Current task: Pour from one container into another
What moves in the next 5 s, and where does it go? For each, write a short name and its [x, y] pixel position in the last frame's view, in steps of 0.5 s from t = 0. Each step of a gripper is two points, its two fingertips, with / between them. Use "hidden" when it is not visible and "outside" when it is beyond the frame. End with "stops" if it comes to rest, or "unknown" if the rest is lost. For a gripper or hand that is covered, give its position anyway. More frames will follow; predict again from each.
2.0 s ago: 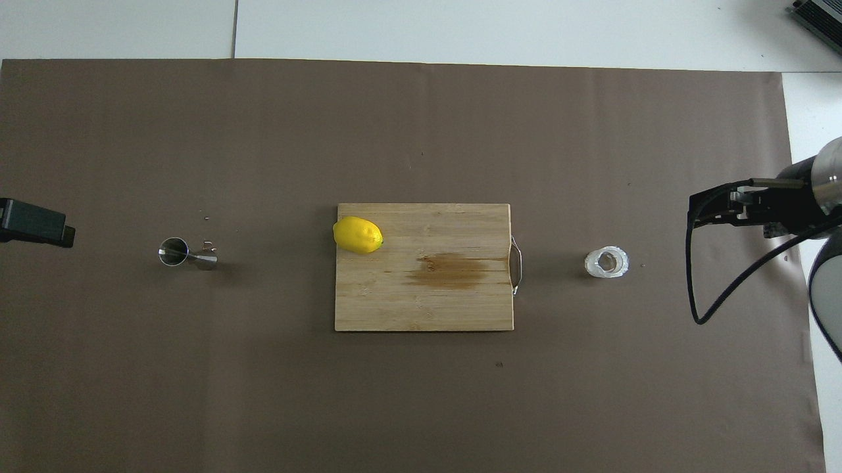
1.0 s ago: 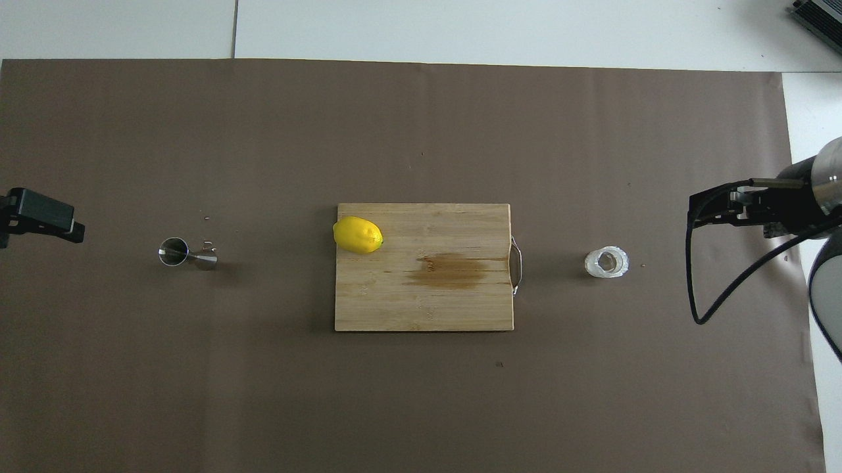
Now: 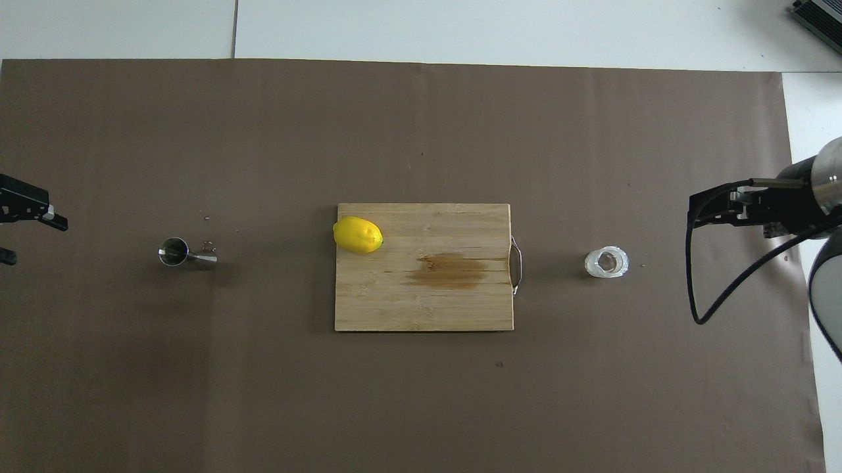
robot's left gripper: [60, 226]/[11, 257] [84, 230]/[47, 274] [71, 242]/[57, 294] [97, 237]/[93, 291] [117, 241]/[115, 294] [143, 233]/[142, 284] [160, 229]/[161, 280] [163, 225]/[165, 276] [175, 226]/[178, 276] stops

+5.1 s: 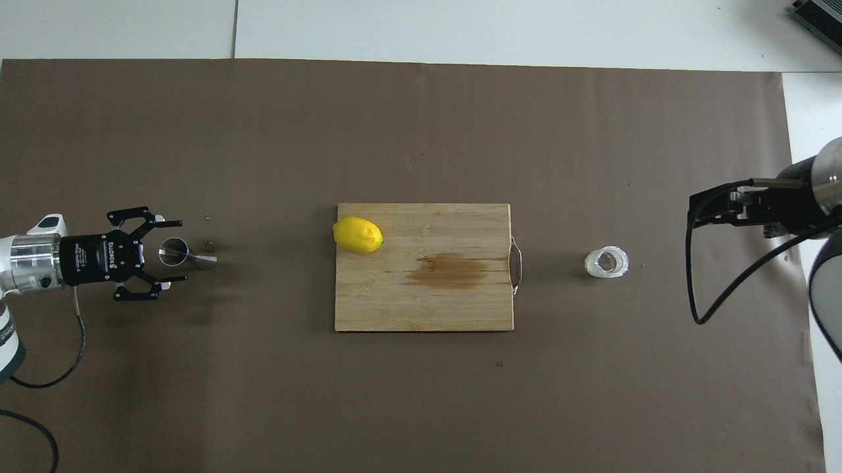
steel jigger: [185, 254] [185, 254] [185, 254] [185, 254] [185, 254] [185, 254] [184, 252] [182, 250] [177, 242] [181, 240] [221, 238]
robot's left gripper: [180, 224]/[185, 274] [178, 225]/[184, 275] [180, 227]/[185, 274] [185, 232]/[188, 267] [184, 233]/[188, 266] [184, 234]/[188, 264] [185, 236]/[188, 261] [184, 234]/[187, 259] [178, 223]/[181, 249] [181, 223]/[182, 251] [224, 220]/[222, 249]

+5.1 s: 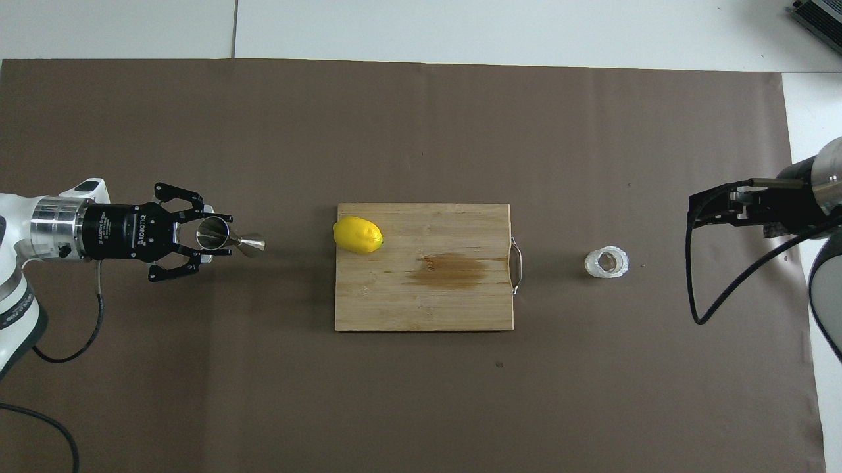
steel jigger: [226, 238] [275, 225] [331, 216] [372, 223] [397, 227] [408, 227] [418, 231] [426, 239] stops
robot's left gripper: [230, 219]/[229, 249] [281, 205]/[281, 235] [339, 193]/[341, 224] [380, 205]/[384, 234] [402, 211]/[409, 239] [412, 210]/[423, 235] [422, 216]/[434, 240] [427, 223]/[439, 247] stops

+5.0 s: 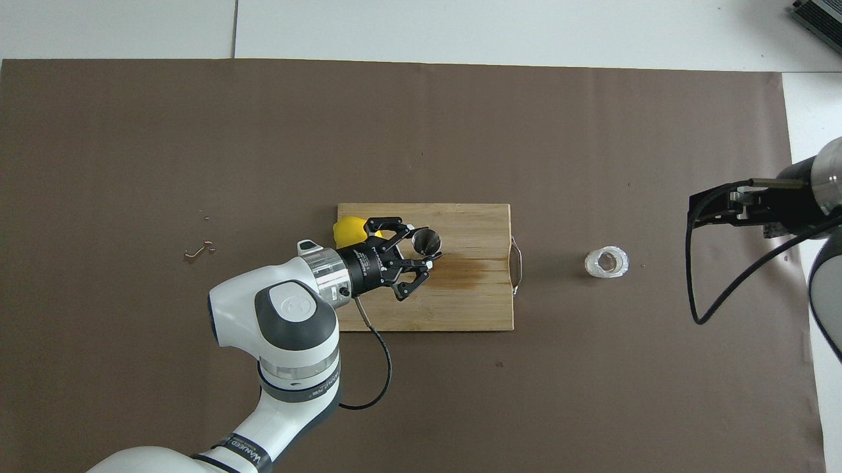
robot's left gripper: [427, 228]/[438, 251] [427, 228]/[438, 251] [427, 228]/[438, 251] [426, 229]/[438, 251] [424, 225]/[439, 255] [417, 218]/[440, 263] [419, 211]/[442, 256] [412, 191]/[436, 241] [405, 189]/[419, 244] [386, 197]/[388, 254] [341, 214]/[329, 270]
robot's right gripper: [765, 228]/[693, 220] [765, 228]/[693, 220] [765, 228]/[693, 220] [765, 228]/[693, 220] [765, 229]/[693, 220] [765, 229]/[693, 220] [765, 229]/[693, 220] [762, 233]/[691, 231] [754, 234]/[697, 260] [730, 225]/[694, 270] [710, 226]/[687, 275]

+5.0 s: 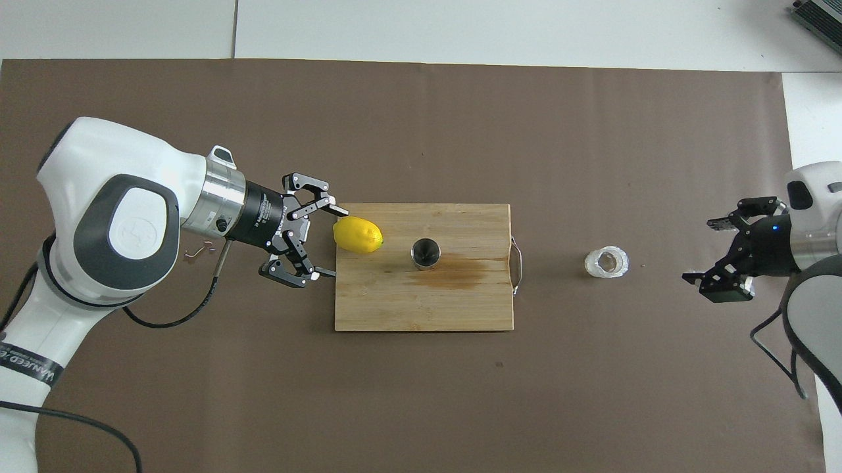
small clear glass: [606, 263] [606, 263] [606, 263] [606, 263] [606, 263] [605, 263] [604, 264] [599, 257] [589, 243] [559, 230] [527, 221]
robot's left gripper: [343, 214]/[331, 270] [276, 225]/[250, 279] [225, 238]/[183, 286] [215, 234]/[163, 275] [186, 227]/[123, 245] [158, 216]/[90, 228] [152, 219]/[82, 229] [135, 224]/[66, 234] [108, 234]/[35, 240] stops
robot's right gripper: [710, 226]/[688, 275] [682, 222]/[671, 272] [648, 236]/[643, 283] [624, 241]/[623, 286] [608, 245]/[609, 289] [603, 244]/[604, 289] [595, 252]/[596, 276] [595, 246]/[595, 270] [579, 230]/[578, 255] [553, 219]/[551, 244] [525, 210]/[520, 236]

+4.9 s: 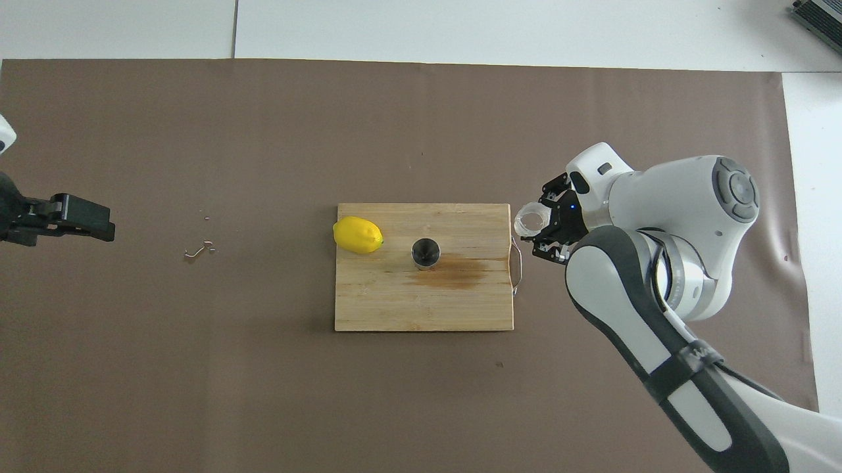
small clear glass: [533, 221] [499, 225] [476, 234] [462, 239] hidden hidden [454, 244] [455, 240] stops
robot's right gripper: [529, 210]/[525, 237] [501, 214]/[497, 241] [484, 223]/[479, 251] [472, 227]/[468, 255] [463, 234]/[461, 263] [464, 233]/[464, 261] [453, 229]/[456, 258] [452, 223]/[457, 252] [454, 221]/[459, 250] stops

